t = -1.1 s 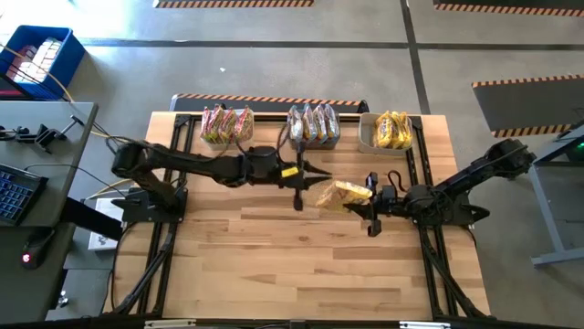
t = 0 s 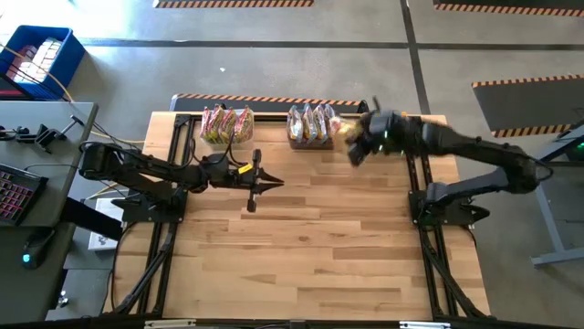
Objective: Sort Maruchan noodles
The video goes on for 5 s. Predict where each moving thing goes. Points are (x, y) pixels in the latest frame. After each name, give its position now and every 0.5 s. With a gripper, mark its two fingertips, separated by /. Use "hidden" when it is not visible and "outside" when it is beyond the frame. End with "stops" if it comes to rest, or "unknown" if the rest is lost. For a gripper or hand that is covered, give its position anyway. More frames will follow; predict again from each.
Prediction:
yellow Maruchan noodle packet: (346, 131) (355, 131) (364, 131) (373, 132) stops
robot's left gripper: (284, 183)/(284, 184) (284, 184)/(284, 185) (284, 184)/(284, 186) (284, 185)/(284, 186) (284, 185)/(284, 186) (274, 171)/(274, 172) (267, 170)/(267, 171) (252, 171)/(252, 172) (237, 174)/(237, 175) (225, 174)/(225, 175) (225, 166)/(225, 167)
robot's right gripper: (345, 142)/(348, 139) (370, 125)/(374, 124) (372, 128)/(376, 128) (368, 131)/(375, 129) (370, 116)/(377, 114) (350, 106)/(350, 106) (340, 141)/(340, 141) (350, 154)/(350, 154) (348, 169)/(348, 169) (363, 167)/(363, 167) (370, 164)/(370, 164)

